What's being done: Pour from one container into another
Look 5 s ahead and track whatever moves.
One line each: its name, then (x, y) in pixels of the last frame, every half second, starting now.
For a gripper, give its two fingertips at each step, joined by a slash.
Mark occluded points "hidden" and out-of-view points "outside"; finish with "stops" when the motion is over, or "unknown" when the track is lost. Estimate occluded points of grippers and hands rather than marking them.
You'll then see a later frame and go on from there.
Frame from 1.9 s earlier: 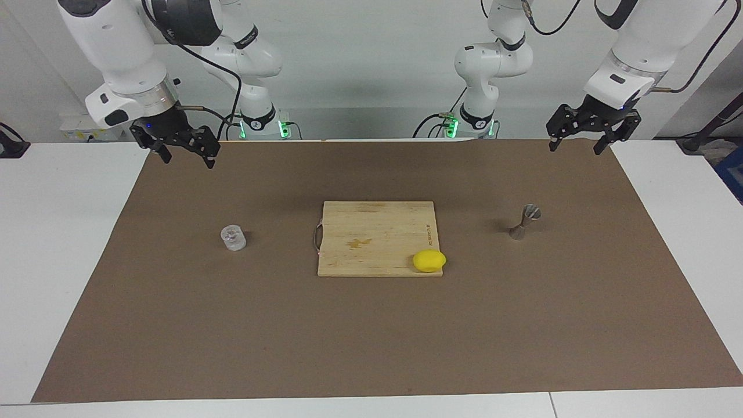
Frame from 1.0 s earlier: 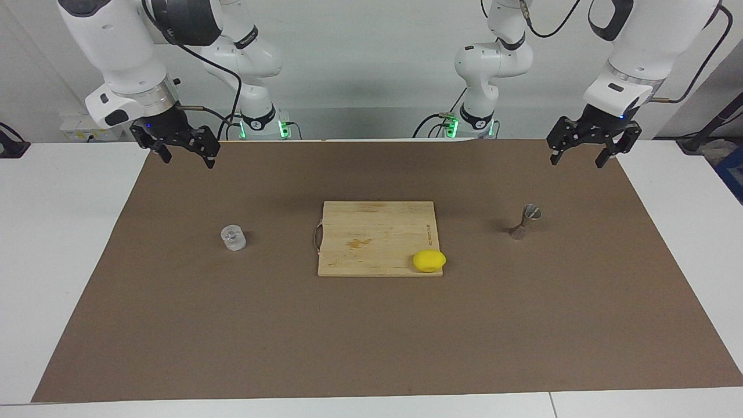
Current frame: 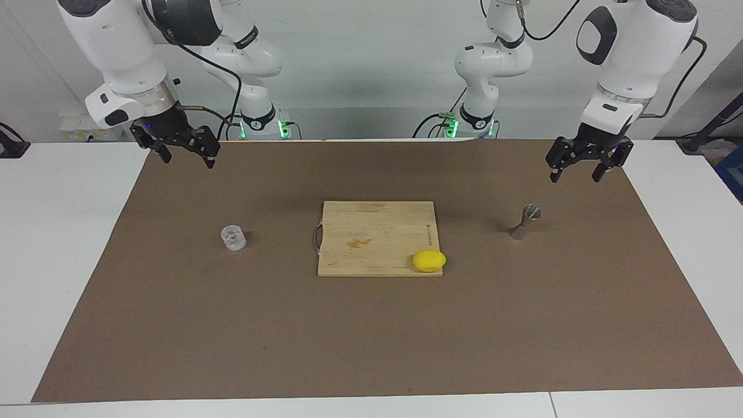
robot's left gripper: (556, 180)/(594, 178) (556, 178)/(589, 172) (546, 177)/(574, 176) (579, 173)/(599, 184) (578, 170)/(591, 198) (575, 180)/(587, 211) (561, 191)/(574, 220) (546, 195)/(560, 223) (533, 203)/(547, 230) (523, 204)/(536, 232) (523, 203)/(535, 230)

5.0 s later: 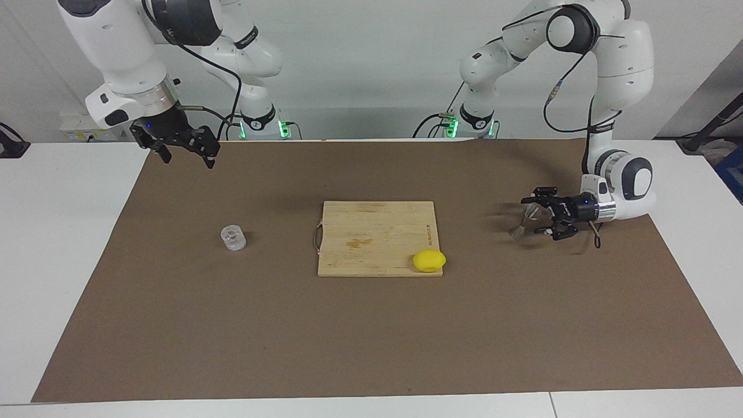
metal jigger: (525, 222) (525, 222) (525, 222) (523, 222) (498, 216) (454, 212) (394, 216) (376, 221) (363, 219) (353, 218) (351, 220)
robot's left gripper: (523, 203)/(535, 230) (524, 203)/(536, 229) (523, 208)/(530, 223) (522, 207)/(528, 222) (503, 198)/(509, 213) (455, 193)/(459, 209) (385, 201)/(390, 217) (366, 206)/(371, 221) (348, 204)/(353, 219) (341, 203)/(346, 217) (338, 208)/(343, 222)

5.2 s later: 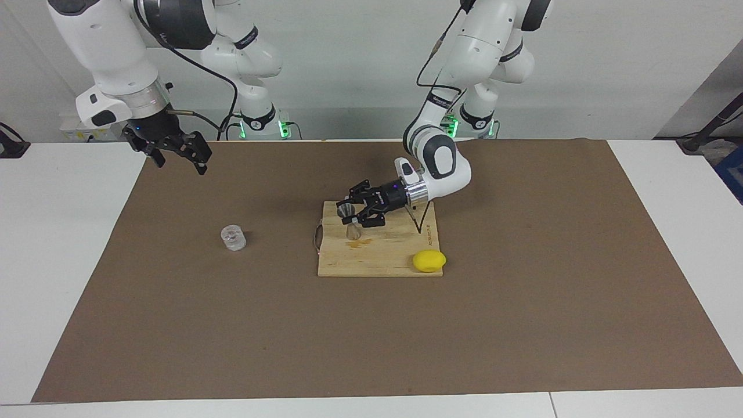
small clear glass: (233, 238) (233, 238) (233, 238) (233, 238) (233, 238) (233, 238) (234, 238) (236, 235) (249, 229) (288, 222) (318, 216)
robot's left gripper: (337, 208)/(342, 222) (336, 208)/(341, 222) (336, 208)/(342, 222) (354, 214)/(366, 239) (362, 218)/(374, 242) (388, 218)/(400, 243) (409, 212)/(420, 235) (457, 204)/(465, 226) (518, 194)/(523, 215) (561, 190)/(570, 217) (578, 177)/(595, 206)
robot's right gripper: (164, 164)/(202, 172) (179, 177)/(201, 195) (192, 200)/(199, 225) (202, 218)/(204, 245) (213, 224)/(213, 252) (225, 227)/(225, 253) (235, 227)/(236, 252) (240, 234)/(239, 248) (253, 225)/(251, 240) (291, 219)/(289, 235) (316, 217)/(314, 233)

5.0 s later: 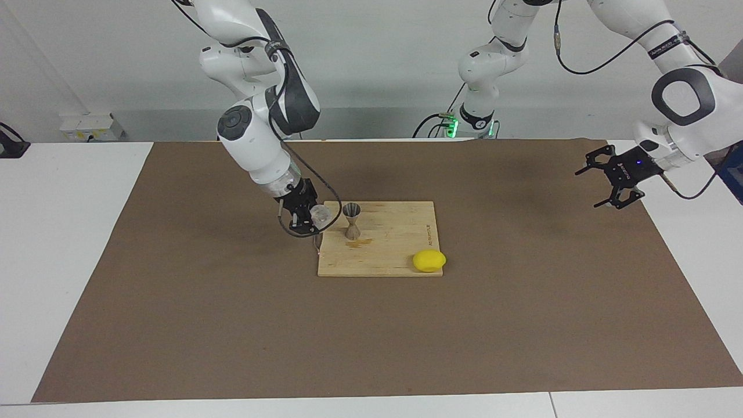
small clear glass: (320, 216) (336, 212) (337, 211) (336, 211) (336, 210) (337, 209) (332, 210) (329, 210) (311, 214) (272, 225) (245, 233)
robot's left gripper: (578, 175)/(596, 205) (576, 168)/(601, 195) (550, 152)/(583, 171) (531, 150)/(568, 158) (517, 151)/(552, 153) (522, 157)/(558, 157) (537, 160)/(572, 158) (541, 163)/(576, 161) (543, 162)/(579, 160) stops
robot's right gripper: (318, 217)/(316, 232) (331, 213)/(329, 228) (332, 213)/(332, 227) (330, 212)/(332, 225) (329, 210)/(332, 223) (331, 207)/(336, 220) (327, 208)/(332, 221) (325, 209)/(329, 222) (309, 215)/(312, 229) (263, 226)/(263, 241) (241, 233)/(241, 247)

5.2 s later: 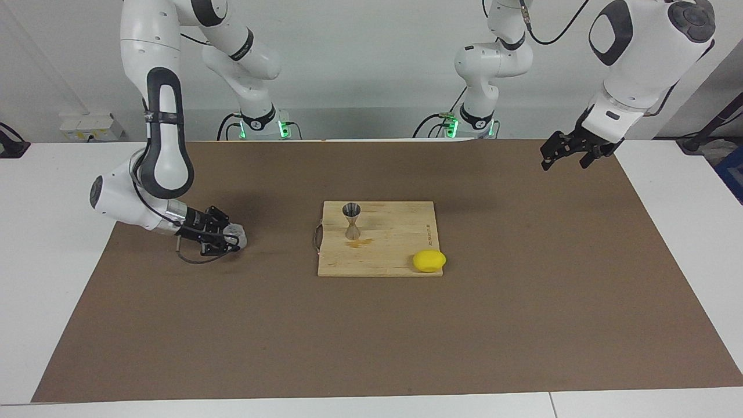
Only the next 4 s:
robot's right gripper: (239, 234)/(238, 248) (227, 227)/(223, 254) (206, 221)/(205, 246) (207, 220)/(227, 235) (217, 207)/(250, 214) (193, 169)/(232, 175) (189, 158)/(229, 163) stops

